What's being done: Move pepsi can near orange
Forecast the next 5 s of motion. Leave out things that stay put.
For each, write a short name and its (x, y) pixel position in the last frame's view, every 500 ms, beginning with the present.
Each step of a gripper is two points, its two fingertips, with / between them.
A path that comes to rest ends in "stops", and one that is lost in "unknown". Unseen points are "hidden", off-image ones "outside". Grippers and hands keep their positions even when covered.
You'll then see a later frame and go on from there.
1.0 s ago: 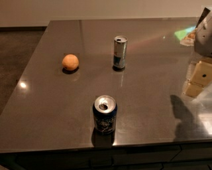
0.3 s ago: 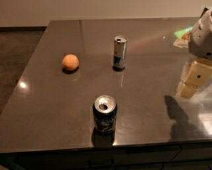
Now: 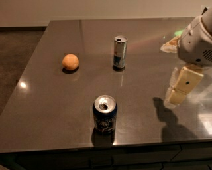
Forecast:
blue pepsi can: (105, 115) (105, 115) (105, 115) (105, 115) (105, 115) (105, 114) (104, 114) (98, 104) (92, 95) (83, 82) (76, 72)
robot gripper: (168, 106)/(161, 49) (146, 119)/(136, 60) (131, 127)/(119, 66) (121, 132)/(108, 70) (114, 139)/(102, 76) (111, 138)/(101, 83) (104, 127)/(100, 94) (97, 116)/(95, 86) (90, 105)/(90, 79) (78, 88)/(82, 66) (70, 78)/(74, 59)

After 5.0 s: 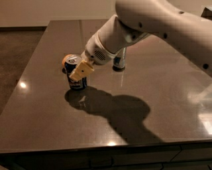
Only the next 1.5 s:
blue pepsi can: (76, 72) (75, 68) (76, 64) (75, 64)
robot gripper: (70, 78)/(74, 59) (69, 73)/(73, 55) (70, 69)/(74, 52) (69, 69)/(73, 52)

